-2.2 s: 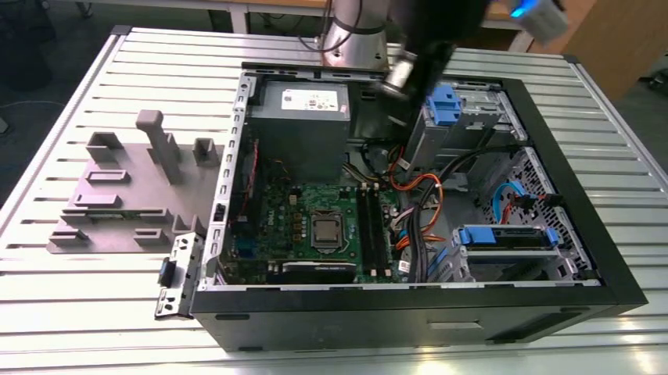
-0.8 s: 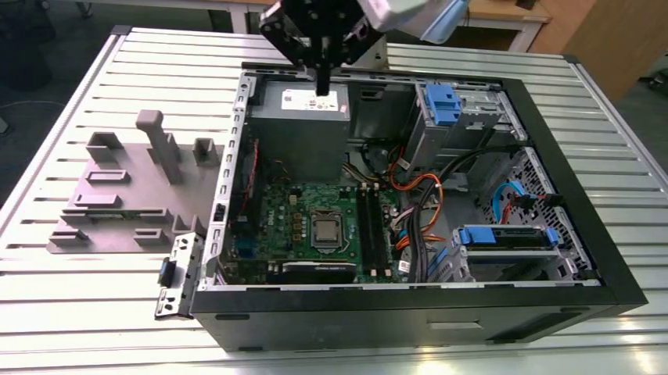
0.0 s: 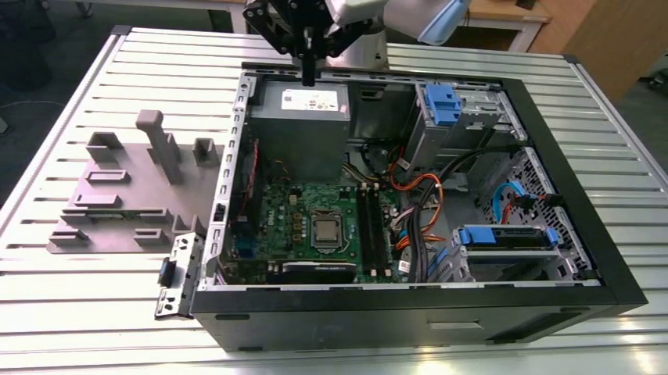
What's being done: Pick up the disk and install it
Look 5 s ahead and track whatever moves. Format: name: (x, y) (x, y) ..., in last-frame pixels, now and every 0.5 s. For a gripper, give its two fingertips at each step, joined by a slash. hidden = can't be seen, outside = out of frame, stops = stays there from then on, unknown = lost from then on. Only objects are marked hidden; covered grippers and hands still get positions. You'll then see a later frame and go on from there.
gripper: (310, 83)/(309, 83) (309, 82)/(308, 82) (310, 82)/(310, 82) (310, 82)/(310, 82) (310, 82)/(310, 82) (312, 83)/(311, 83) (311, 83)/(311, 83) (311, 83)/(310, 83) (317, 83)/(316, 83) (330, 84)/(329, 84) (332, 85)/(332, 85)

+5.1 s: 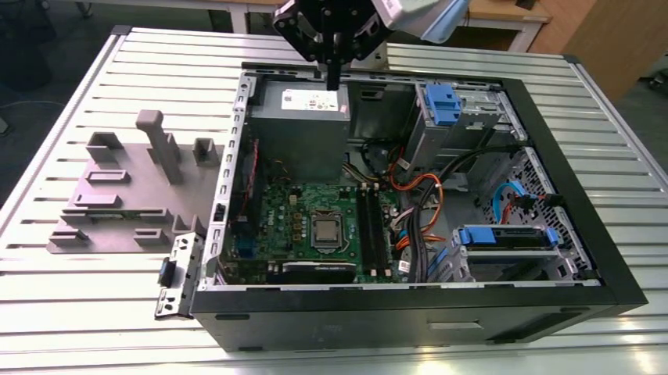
gripper: (332, 87)/(332, 87) (333, 93)/(332, 93) (336, 97)/(336, 97) (349, 97)/(349, 97) (366, 98)/(365, 98) (373, 100)/(373, 100) (375, 104)/(375, 104) (376, 104)/(376, 104) (384, 106)/(384, 106) (390, 107)/(389, 107) (390, 107)/(389, 107)

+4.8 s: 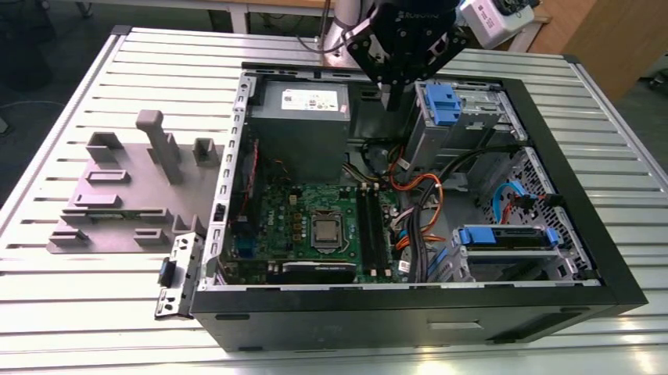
gripper: (390, 107)/(389, 107) (390, 107)/(389, 107) (390, 111)/(390, 111) (393, 119)/(393, 119) (407, 122)/(406, 122) (427, 123)/(427, 123) (444, 125)/(444, 125) (447, 129)/(446, 129) (449, 135)/(449, 135) (453, 139)/(452, 139) (453, 139)/(453, 140)

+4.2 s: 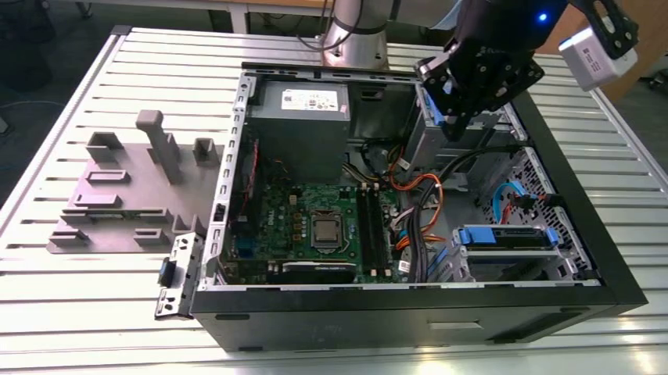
gripper: (451, 137)/(450, 137) (453, 139)/(453, 139) (453, 140)/(453, 140) (458, 141)/(457, 141) (472, 141)/(471, 142) (488, 142)/(488, 142) (503, 143)/(503, 143) (512, 144)/(511, 144) stops

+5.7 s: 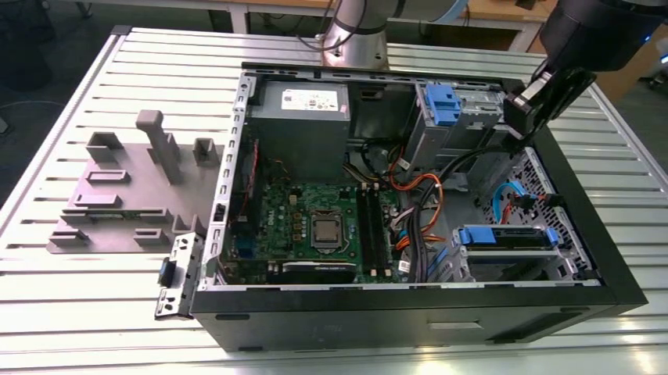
gripper: (511, 148)/(511, 148) (514, 154)/(514, 154) (516, 158)/(516, 159) (517, 159)/(516, 160) (517, 160)/(517, 160) (518, 160)/(517, 161) (518, 161)/(518, 161) (518, 161)/(518, 161) (518, 161)/(518, 161) (520, 161)/(520, 161) (527, 161)/(526, 162)

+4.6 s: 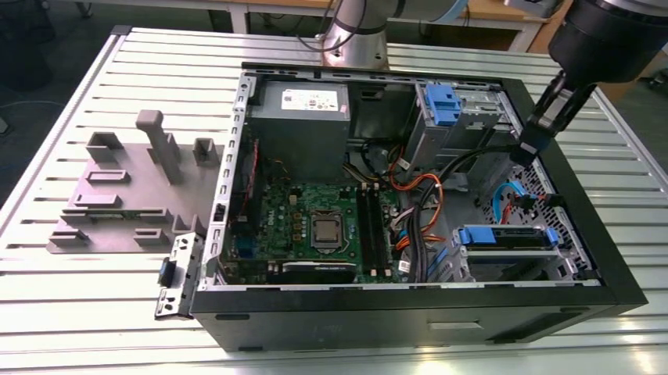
gripper: (521, 161)/(521, 161) (527, 161)/(527, 162) (529, 164)/(529, 164) (530, 165)/(529, 166) (530, 165)/(529, 166) (530, 166)/(530, 167) (531, 167)/(531, 167) (532, 168)/(532, 168) (531, 168)/(531, 169) (533, 169)/(533, 169) (537, 167)/(537, 167)

